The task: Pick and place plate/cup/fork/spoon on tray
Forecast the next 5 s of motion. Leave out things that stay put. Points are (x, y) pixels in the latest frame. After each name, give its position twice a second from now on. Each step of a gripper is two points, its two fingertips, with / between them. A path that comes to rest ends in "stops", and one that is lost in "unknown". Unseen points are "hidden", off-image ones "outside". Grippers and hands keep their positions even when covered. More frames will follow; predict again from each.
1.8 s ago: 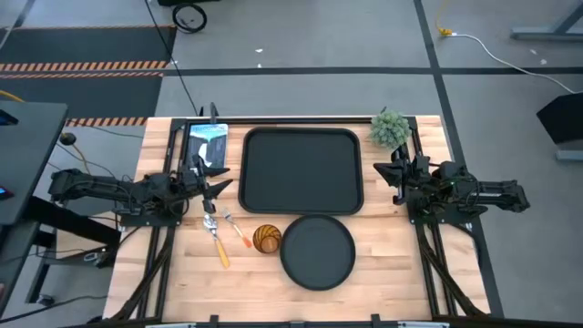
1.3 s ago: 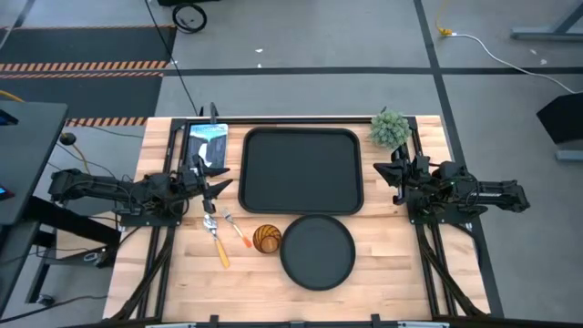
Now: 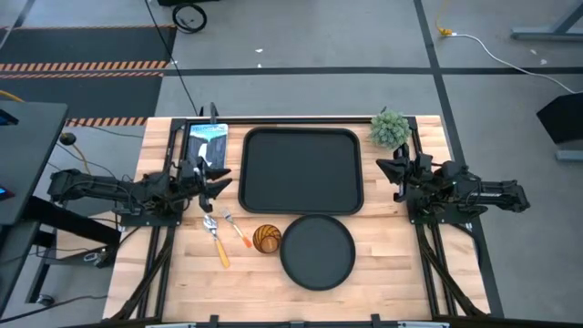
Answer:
amber glass cup: (267, 239) (267, 239) (267, 239) (267, 239) (267, 239) (267, 239) (267, 239) (267, 239) (266, 239) (273, 225) (293, 188)
robot's left gripper: (231, 171)/(232, 179) (232, 176)/(233, 185) (241, 196)/(240, 204) (253, 213)/(252, 221) (253, 212)/(253, 222) (253, 211)/(255, 220) (263, 218)/(266, 229) (265, 222)/(267, 231) (267, 225)/(267, 226) (266, 221)/(266, 221) (291, 173)/(291, 173)
robot's right gripper: (378, 162)/(378, 161) (382, 159)/(382, 159) (382, 158)/(382, 158) (377, 164)/(377, 164) (377, 170)/(377, 170) stops

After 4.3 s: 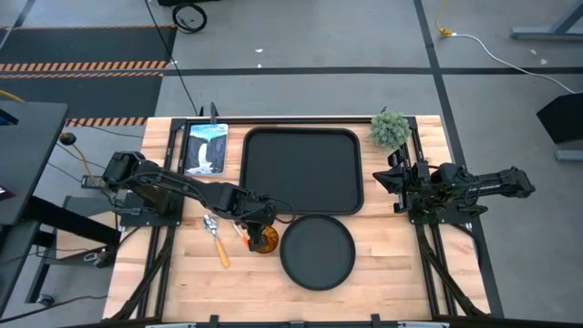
amber glass cup: (265, 240) (285, 203) (305, 166) (307, 162) (308, 157) (312, 154) (319, 153) (326, 152) (334, 150) (337, 149) (338, 146)
robot's left gripper: (265, 227)/(265, 228) (281, 191)/(281, 191) (303, 152)/(303, 152) (305, 141)/(307, 145) (292, 139)/(294, 148) (287, 159)/(289, 166) (303, 158)/(305, 164) (314, 155)/(316, 161) (324, 151)/(327, 156) (328, 167)/(330, 172) (332, 155)/(335, 161)

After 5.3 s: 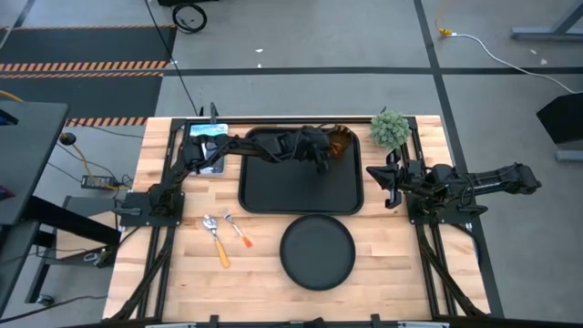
robot's left gripper: (330, 149)/(332, 154) (328, 160)/(331, 165) (330, 144)/(333, 150) (321, 170)/(322, 176) (310, 186)/(310, 191) (296, 188)/(296, 191) (291, 208)/(291, 210) (283, 223)/(283, 225) (270, 237)/(271, 239) (265, 247)/(267, 249) (273, 237)/(281, 244)
robot's right gripper: (368, 169)/(368, 169) (369, 168)/(369, 168) (370, 168)/(370, 168) (369, 169)/(369, 168) (370, 164)/(370, 164) (373, 158)/(373, 157) (373, 158)/(373, 158) (365, 168)/(365, 168) (364, 173)/(364, 173) (365, 173)/(365, 172) (365, 177)/(365, 177)

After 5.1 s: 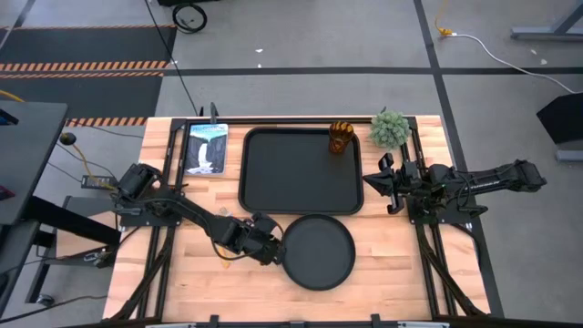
round black plate: (318, 252) (316, 252) (313, 256) (310, 260) (308, 261) (309, 255) (310, 247) (312, 223) (314, 190) (319, 182) (323, 181)
robot's left gripper: (275, 238)/(282, 244) (280, 244)/(285, 248) (281, 242)/(283, 244) (282, 241)/(282, 242) (283, 239)/(283, 239) (284, 229)/(284, 229) (286, 221)/(286, 221) (288, 207)/(288, 208) (287, 175)/(287, 176) (288, 168)/(289, 168) (293, 169)/(297, 170)

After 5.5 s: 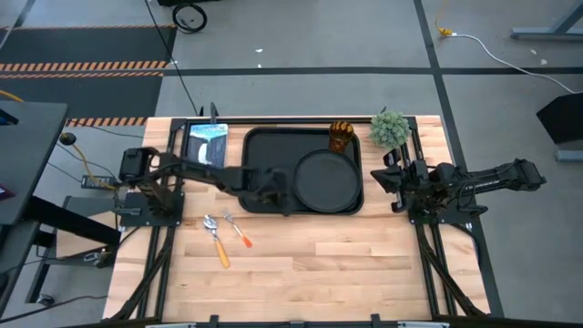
fork with orange handle: (238, 231) (238, 231) (238, 231) (238, 231) (238, 231) (238, 231) (239, 231) (239, 235) (237, 231) (242, 207) (270, 176)
robot's left gripper: (284, 200)/(288, 202) (276, 218)/(280, 219) (243, 234)/(247, 233) (232, 228)/(239, 226) (233, 230)/(240, 227) (236, 231)/(240, 230) (237, 233)/(238, 232) (236, 235)/(237, 235) (235, 232)/(236, 231) (240, 207)/(241, 206) (271, 177)/(271, 177)
robot's right gripper: (372, 173)/(372, 173) (372, 172)/(372, 172) (369, 175)/(369, 175) (366, 189)/(366, 188) (369, 198)/(369, 198) stops

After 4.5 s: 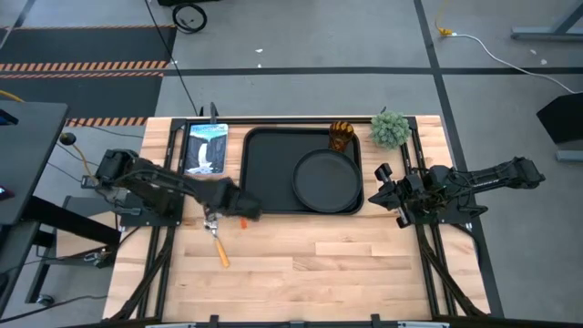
fork with orange handle: (242, 207) (270, 176) (275, 175) (278, 178) stops
robot's left gripper: (240, 207)/(241, 206) (271, 177)/(271, 177) (282, 171)/(282, 171) (279, 178)/(280, 178) (277, 178)/(282, 179) (279, 190)/(282, 192) (251, 222)/(254, 224) (237, 240)/(240, 242) (221, 254)/(225, 254) (215, 246)/(219, 246) (212, 230)/(216, 231)
robot's right gripper: (371, 200)/(371, 199) (371, 200)/(371, 199) (371, 200)/(371, 199) (371, 200)/(370, 199) (369, 197)/(369, 196) (367, 171)/(367, 171) (366, 165)/(366, 164) (368, 154)/(368, 154) (365, 159)/(365, 159) (364, 161)/(364, 161) (370, 146)/(370, 146)

